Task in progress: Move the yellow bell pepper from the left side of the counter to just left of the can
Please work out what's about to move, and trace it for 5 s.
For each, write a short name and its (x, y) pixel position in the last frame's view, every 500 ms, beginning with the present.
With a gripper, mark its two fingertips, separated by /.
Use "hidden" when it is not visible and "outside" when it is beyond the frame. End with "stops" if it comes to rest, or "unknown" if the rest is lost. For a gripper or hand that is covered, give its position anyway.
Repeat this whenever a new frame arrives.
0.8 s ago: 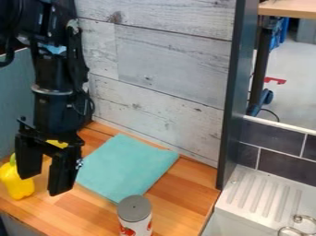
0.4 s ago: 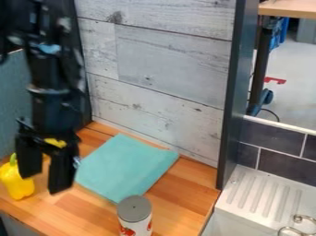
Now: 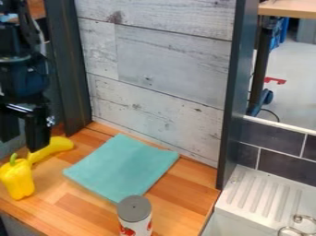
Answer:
yellow bell pepper: (17, 179) (17, 179) (17, 179) (17, 179) (17, 179) (17, 179) (14, 170) (38, 182) (67, 197) (79, 212) (79, 214)
black robot gripper: (10, 138)/(38, 149) (7, 144)/(34, 155) (4, 151)/(31, 161) (2, 157)/(27, 167) (4, 161)/(20, 167) (7, 164)/(13, 166) (4, 154)/(10, 156) (30, 164)/(37, 166) (61, 179)/(67, 181) (71, 194)/(78, 197) (67, 187)/(81, 194)

